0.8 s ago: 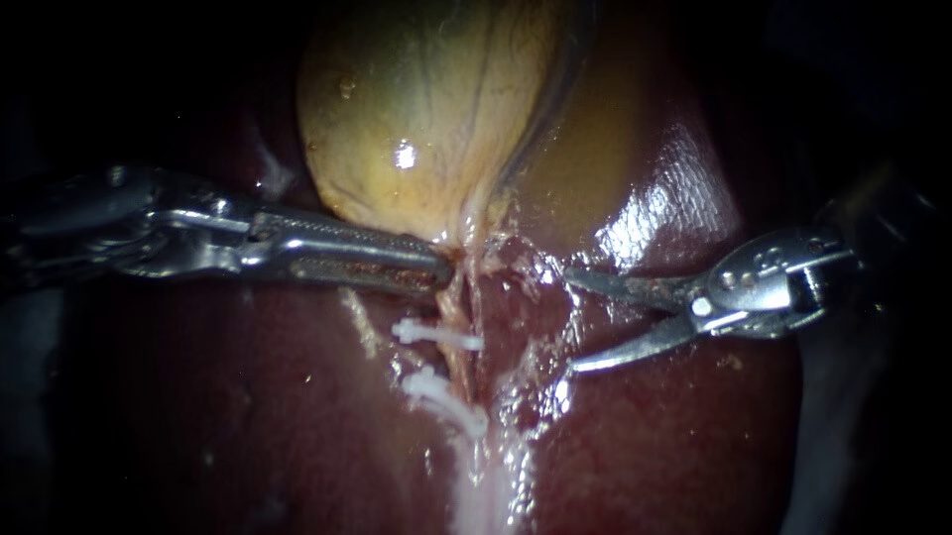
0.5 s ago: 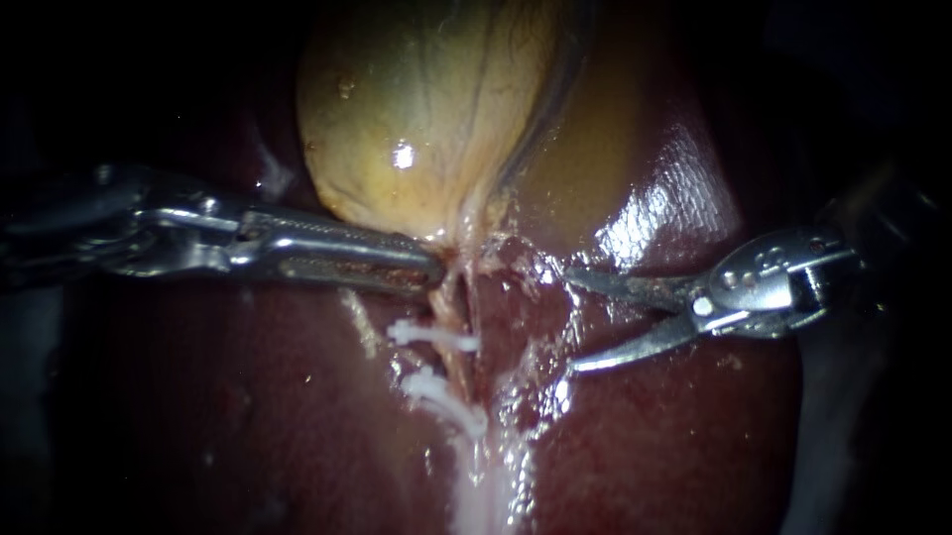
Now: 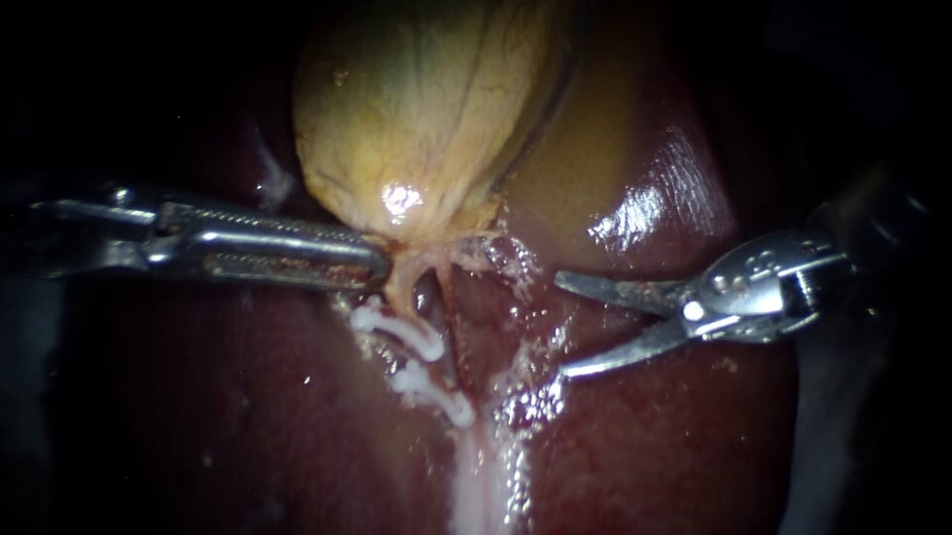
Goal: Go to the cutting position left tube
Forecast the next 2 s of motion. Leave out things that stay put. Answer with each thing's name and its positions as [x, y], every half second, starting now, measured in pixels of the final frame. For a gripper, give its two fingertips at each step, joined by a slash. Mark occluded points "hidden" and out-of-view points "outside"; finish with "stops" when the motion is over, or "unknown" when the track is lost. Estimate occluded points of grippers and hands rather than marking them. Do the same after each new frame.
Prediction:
right gripper: [556, 278]/[562, 372] [489, 312]/[487, 399] [422, 345]/[412, 426] [384, 350]/[359, 417] [365, 336]/[334, 389]

